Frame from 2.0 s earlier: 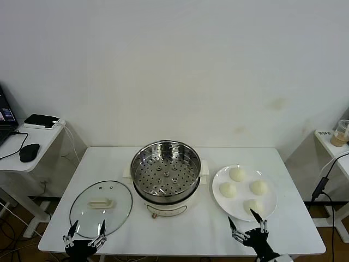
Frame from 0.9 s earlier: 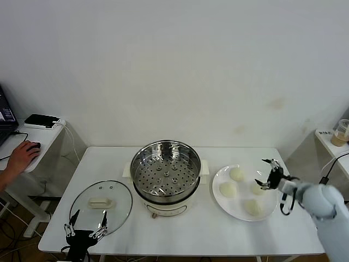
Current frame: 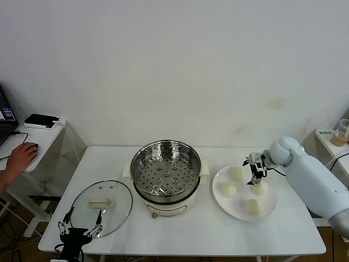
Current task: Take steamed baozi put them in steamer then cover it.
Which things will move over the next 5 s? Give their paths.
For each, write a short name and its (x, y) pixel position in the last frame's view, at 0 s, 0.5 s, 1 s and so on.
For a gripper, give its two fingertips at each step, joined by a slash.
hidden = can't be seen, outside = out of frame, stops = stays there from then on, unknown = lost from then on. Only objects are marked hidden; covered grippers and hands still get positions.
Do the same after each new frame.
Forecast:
white baozi: (237, 174) (237, 174) (237, 174) (237, 174) (231, 162) (221, 141) (189, 137) (169, 148) (166, 154) stops
robot's left gripper: (75, 208)/(101, 210) (73, 207)/(100, 209) (73, 207)/(100, 210) (73, 207)/(100, 209) (76, 206)/(102, 209) (78, 204)/(104, 207) (76, 203)/(102, 206) (72, 202)/(99, 204) (71, 200)/(99, 202) (71, 199)/(98, 201) (70, 195)/(98, 197)
robot's right gripper: (243, 166)/(246, 183) (240, 165)/(243, 182) (237, 167)/(240, 182) (238, 169)/(240, 181) (241, 158)/(243, 170) (215, 128)/(218, 142) (170, 132)/(177, 145) (162, 147)/(173, 157) (161, 151)/(173, 158) (157, 148)/(173, 158) (169, 128)/(180, 146)

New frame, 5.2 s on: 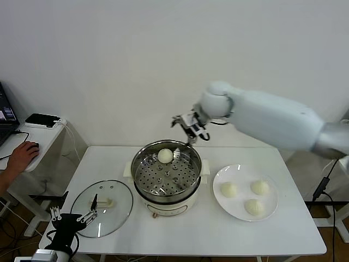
white baozi: (228, 189) (228, 189) (228, 189) (228, 189) (230, 184) (231, 179) (227, 174) (197, 166) (166, 158) (152, 164) (148, 168)
robot's right gripper: (191, 128)/(199, 148) (234, 157)/(239, 177) (242, 178)/(247, 197) (231, 179)/(236, 198) (228, 181)/(232, 197) (229, 182)/(232, 194) (231, 156)/(234, 170) (199, 135)/(202, 150) (163, 149)/(164, 164) (150, 160)/(150, 174) (152, 157)/(152, 176)

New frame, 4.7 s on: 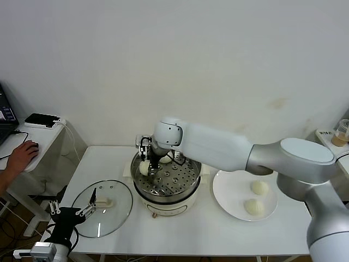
white baozi: (253, 207) (253, 207) (253, 207) (253, 207) (253, 207) (253, 207) (253, 204) (253, 200) (235, 172) (210, 147) (175, 163)
robot's left gripper: (68, 186)/(96, 189) (68, 186)/(96, 188) (72, 186)/(100, 189) (75, 189)/(102, 192) (73, 191)/(100, 194) (72, 192)/(99, 195) (72, 192)/(99, 194) (71, 191)/(99, 194) (71, 191)/(98, 193) (69, 191)/(97, 193) (63, 193)/(91, 194)
robot's right gripper: (149, 160)/(149, 175) (157, 152)/(158, 172) (198, 148)/(203, 168) (244, 170)/(249, 191) (258, 191)/(264, 211) (256, 195)/(263, 215) (252, 199)/(257, 215) (253, 196)/(257, 208) (240, 161)/(242, 173) (202, 137)/(206, 151) (168, 157)/(176, 170)

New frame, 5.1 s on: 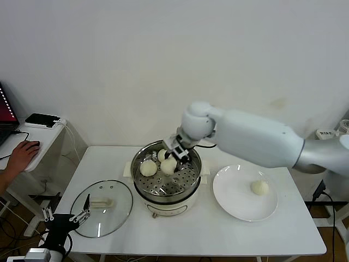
white baozi: (168, 166) (164, 182) (164, 186) stops
white baozi: (260, 188) (260, 188) (260, 188) (260, 188) (260, 188) (260, 188) (260, 188) (260, 187) (258, 185) (253, 172) (235, 158)
robot's left gripper: (61, 193)/(90, 195) (57, 195)/(86, 196) (58, 193)/(86, 195) (61, 190)/(89, 192) (68, 187)/(96, 190) (71, 189)/(99, 193) stops
robot's right gripper: (165, 162)/(173, 175) (160, 177)/(171, 187) (156, 176)/(172, 189) (173, 148)/(186, 165) (230, 146)/(236, 166) (262, 170)/(267, 189) (264, 179)/(268, 198) (261, 178)/(264, 196) (260, 180)/(262, 193) (259, 174)/(261, 187) (235, 146)/(237, 160)

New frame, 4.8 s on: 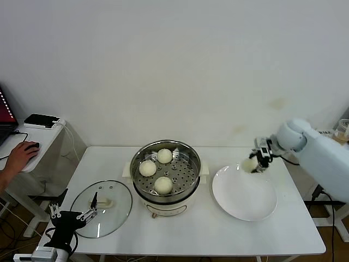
white baozi: (250, 165) (213, 149) (188, 155) (181, 163) (180, 167) stops
robot's left gripper: (69, 190)/(97, 193) (71, 189)/(99, 192) (69, 188)/(98, 190) (66, 188)/(95, 190) (66, 187)/(94, 189) (67, 187)/(95, 189) (70, 189)/(98, 190) (75, 192)/(102, 195) (71, 198)/(93, 208) (88, 201)/(96, 215) (95, 196)/(99, 210)
robot's right gripper: (248, 158)/(250, 171) (212, 138)/(213, 153) (187, 149)/(188, 164) (183, 157)/(182, 171) (184, 156)/(184, 175) (186, 149)/(186, 169) (186, 139)/(179, 159) (222, 136)/(204, 151) (267, 161)/(245, 167) (282, 177)/(258, 181) (285, 185)/(261, 188)

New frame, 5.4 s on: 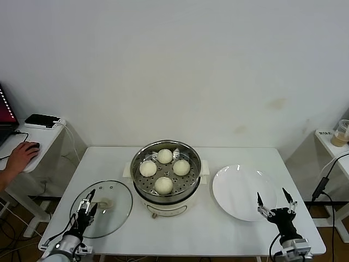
glass lid with cream handle: (101, 209) (101, 209) (101, 208) (98, 206) (88, 199) (77, 182) (94, 167) (120, 165) (147, 166) (159, 167) (165, 168)
robot's left gripper: (95, 191)/(98, 205) (97, 184)/(100, 198) (99, 185)/(101, 195) (100, 189)/(101, 191) (89, 183)/(90, 184) (74, 164)/(74, 165) (88, 148)/(89, 149) (120, 144)/(121, 146) (144, 146)/(144, 147) (159, 146)/(160, 148) (164, 148)/(164, 149)
robot's right gripper: (284, 188)/(260, 192) (284, 191)/(260, 195) (285, 193)/(260, 196) (284, 190)/(259, 194) (282, 187)/(258, 192) (280, 188)/(256, 192) (275, 187)/(251, 193) (268, 187)/(244, 194) (260, 189)/(238, 196) (257, 190)/(235, 197) (254, 191)/(233, 199)

